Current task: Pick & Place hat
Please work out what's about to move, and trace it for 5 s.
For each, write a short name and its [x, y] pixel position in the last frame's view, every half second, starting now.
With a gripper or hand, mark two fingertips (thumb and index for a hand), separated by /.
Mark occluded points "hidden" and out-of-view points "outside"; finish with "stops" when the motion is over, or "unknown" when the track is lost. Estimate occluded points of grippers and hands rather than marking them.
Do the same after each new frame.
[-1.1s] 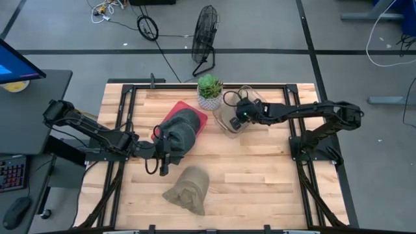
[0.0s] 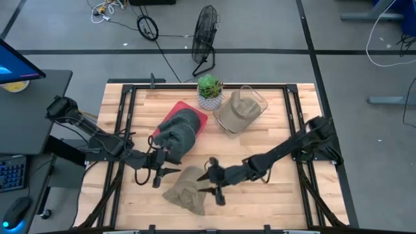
khaki cloth hat: [188, 190] [189, 185] [191, 181] [216, 149] [247, 107] [242, 108] [239, 108] stops
human hand: outside outside outside outside outside outside outside outside [1, 232]/[6, 226] [0, 200]/[9, 194] [0, 182]/[14, 176]
robot's right gripper: [198, 190]/[197, 181] [187, 194]/[187, 183] [191, 182]/[192, 180] [214, 148]/[214, 148] [246, 103]/[246, 103] [239, 105]/[239, 105] [235, 103]/[235, 103] [236, 105]/[238, 100] [237, 121]/[240, 114] [239, 119]/[239, 119] [235, 113]/[235, 113]

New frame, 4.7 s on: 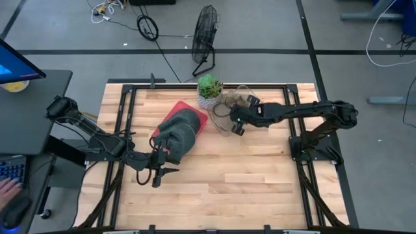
human hand: [0, 185]/[10, 178] [0, 185]/[14, 179] [0, 204]/[10, 196] [0, 213]/[13, 202] stops
robot's left gripper: [180, 163]/[179, 170] [180, 163]/[179, 170] [180, 163]/[179, 170] [180, 163]/[179, 170] [180, 160]/[180, 167] [171, 154]/[170, 161] [159, 150]/[158, 156] [161, 143]/[160, 150] [163, 141]/[162, 147] [164, 148]/[162, 154] [164, 148]/[163, 154]
robot's right gripper: [238, 113]/[238, 113] [234, 117]/[234, 117] [226, 99]/[227, 97] [228, 105]/[228, 105] [232, 114]/[232, 114] [235, 119]/[235, 119] [249, 148]/[249, 147] [256, 146]/[256, 146] stops

